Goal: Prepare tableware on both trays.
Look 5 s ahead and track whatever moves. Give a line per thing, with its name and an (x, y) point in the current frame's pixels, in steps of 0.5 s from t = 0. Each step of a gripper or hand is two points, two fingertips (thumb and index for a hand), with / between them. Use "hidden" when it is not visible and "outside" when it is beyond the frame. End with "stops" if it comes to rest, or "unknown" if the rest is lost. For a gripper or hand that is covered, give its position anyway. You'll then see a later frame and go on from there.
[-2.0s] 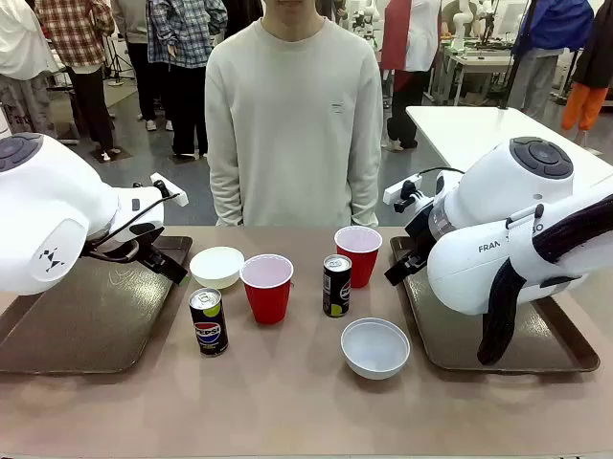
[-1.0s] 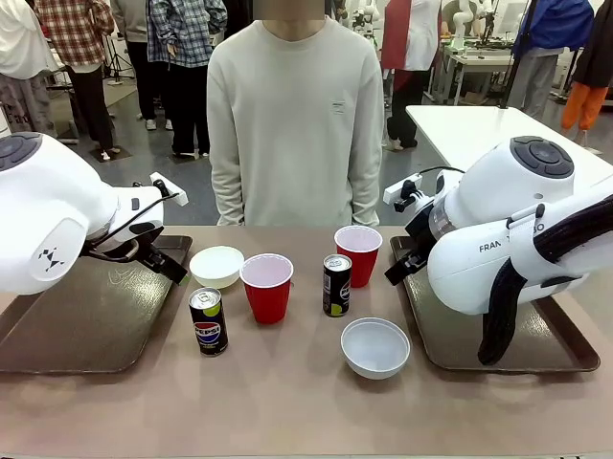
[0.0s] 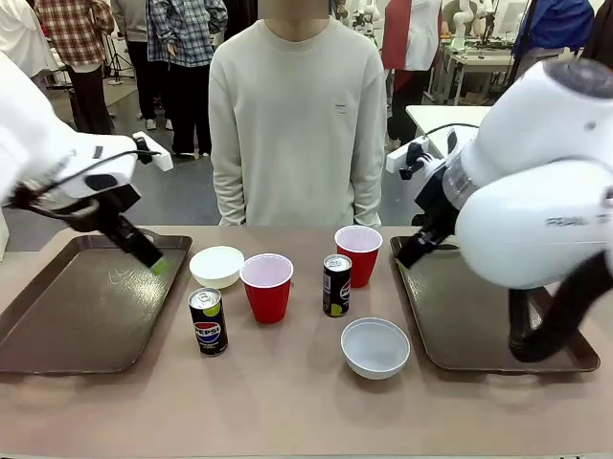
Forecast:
black Pepsi can: (209, 322) (209, 322) (209, 322) (209, 322) (209, 322) (209, 322) (209, 322) (209, 322) (209, 322) (208, 321) (228, 273)
hand on the left: outside outside outside outside outside outside outside outside (219, 222)/(209, 239) (229, 296)/(187, 324) (241, 264)/(222, 285)
robot's left gripper: (161, 271)/(132, 246) (123, 306)/(99, 279) (126, 286)/(104, 268) (12, 168)/(38, 199) outside outside outside outside stops
robot's right gripper: (439, 239)/(405, 266) (492, 282)/(453, 309) (493, 270)/(455, 291) (590, 230)/(597, 208) outside outside outside outside outside outside (575, 271)/(521, 244)

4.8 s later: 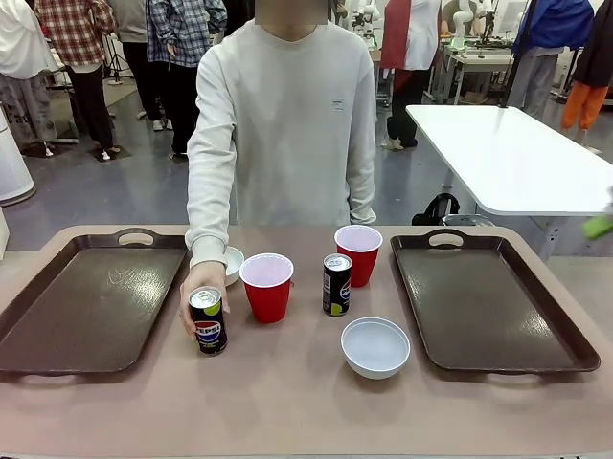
black Pepsi can: (208, 320) (258, 202) (280, 122) (191, 198) (119, 260) (113, 267) stops
pale grey bowl: (375, 348) (375, 348) (375, 348) (375, 348) (375, 348) (375, 348) (375, 348) (372, 349) (365, 350) (403, 360) (434, 364)
hand on the left: (228, 312)/(194, 333) (259, 192)/(263, 212) (270, 112)/(295, 130) (195, 191)/(188, 203) (133, 251)/(101, 258) (119, 234)/(98, 238) outside outside outside outside outside
hand on the right: outside outside outside outside outside outside outside outside (330, 208)/(332, 215) (333, 231)/(352, 247) (334, 243)/(361, 264)
robot's right gripper: outside/(594, 236) (520, 271)/(465, 251) (495, 259)/(441, 242) (474, 277)/(417, 269) (432, 305)/(380, 304) (420, 324)/(371, 327) (411, 340)/(376, 342) (401, 345)/(389, 346) (396, 347)/(395, 347) (404, 328)/(403, 328) (491, 388)/(489, 388)

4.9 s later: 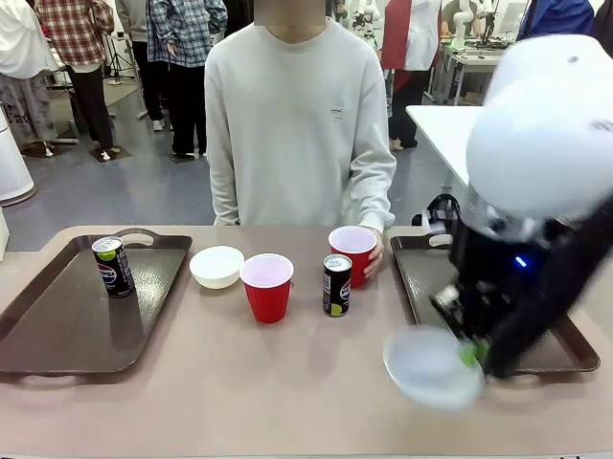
red plastic cup: (351, 255) (336, 214) (320, 173) (334, 159) (465, 258) (470, 259) (476, 260) stops
pale grey bowl: (433, 367) (436, 350) (438, 332) (445, 324) (466, 354) (467, 319) (469, 283) (468, 273) (464, 299) (470, 319) (472, 323)
hand on the right: (334, 251)/(367, 272) (332, 214)/(338, 233) (329, 178)/(309, 194) (347, 167)/(319, 178) (442, 253)/(481, 256) outside outside outside outside outside outside
robot's right gripper: (470, 360)/(468, 360) (502, 381)/(500, 381) (503, 388)/(500, 388) (476, 301)/(474, 301) (513, 349)/(511, 349) (568, 382)/(565, 383) (511, 290)/(509, 290) (503, 271)/(501, 271) (495, 295)/(493, 295) (508, 319)/(492, 317) (524, 317)/(483, 310)

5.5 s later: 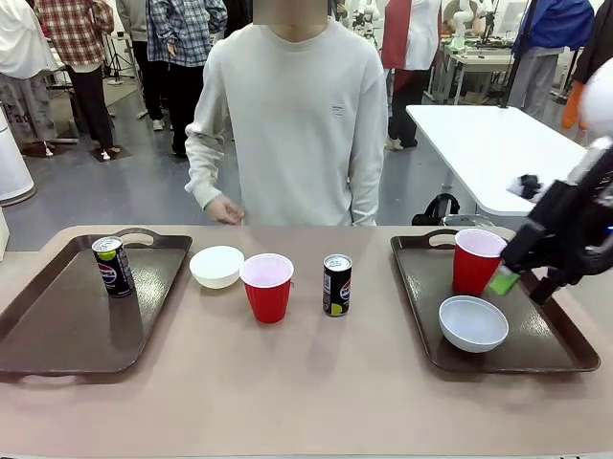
red plastic cup: (267, 287) (267, 287) (267, 287) (270, 257) (282, 141) (279, 146) (275, 151) (204, 182) (143, 221) (141, 238) (144, 240)
hand on the left: (242, 214)/(237, 223) (272, 252)/(238, 270) (295, 283)/(241, 309) (284, 259)/(262, 283) (259, 157)/(305, 166) (254, 157)/(297, 171) (249, 158)/(289, 177) (204, 181)/(195, 200) (169, 219)/(125, 228) (158, 219)/(125, 226) (151, 205)/(128, 212)
robot's left gripper: outside outside outside outside outside outside (36, 206)/(1, 204) (67, 240)/(29, 227) outside outside outside
robot's right gripper: (538, 303)/(503, 292) outside outside outside stops

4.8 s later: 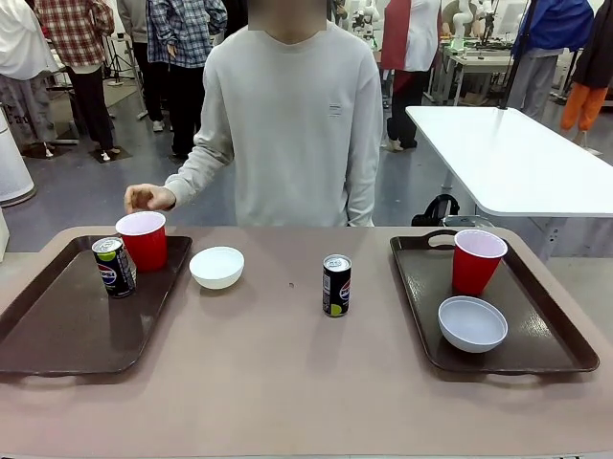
black Pepsi can: (336, 286) (336, 286) (336, 286) (336, 286) (336, 286) (336, 286) (336, 286) (336, 286) (336, 286) (336, 285) (354, 228)
hand on the right: outside outside outside outside outside outside (333, 223)/(344, 234) (328, 247)/(349, 261) (318, 279)/(344, 292) (319, 275)/(343, 289) (338, 215)/(359, 230)
robot's left gripper: outside outside (76, 269)/(37, 250) (96, 263)/(55, 245) (137, 254)/(93, 244) (207, 237)/(164, 237) (212, 248)/(168, 246) (211, 258)/(167, 256) (218, 263)/(176, 263) (218, 268)/(193, 268) (208, 271)/(201, 271)

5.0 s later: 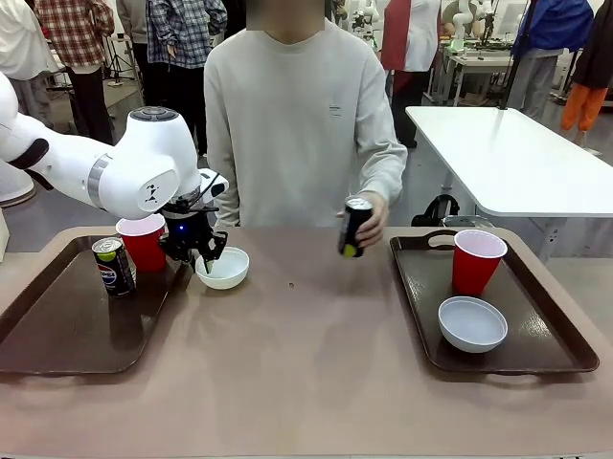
black Pepsi can: (354, 228) (405, 235) (426, 244) (426, 250) stops
white bowl: (222, 268) (219, 269) (192, 252) (163, 237) (135, 257) (90, 295) (98, 321) (99, 322) (99, 328) stops
hand on the right: (338, 215)/(359, 230) (389, 225)/(417, 238) (408, 237)/(442, 247) (415, 234)/(447, 238) (427, 219)/(452, 214) outside outside outside outside outside outside
robot's left gripper: (208, 271)/(201, 271) (205, 270)/(203, 270) (167, 246)/(165, 246) (130, 234)/(128, 234) (102, 259)/(100, 259) (56, 289)/(54, 289) (67, 318)/(65, 318) (68, 319)/(66, 319) (83, 322)/(59, 321) (94, 309)/(46, 307) (117, 278)/(71, 277)

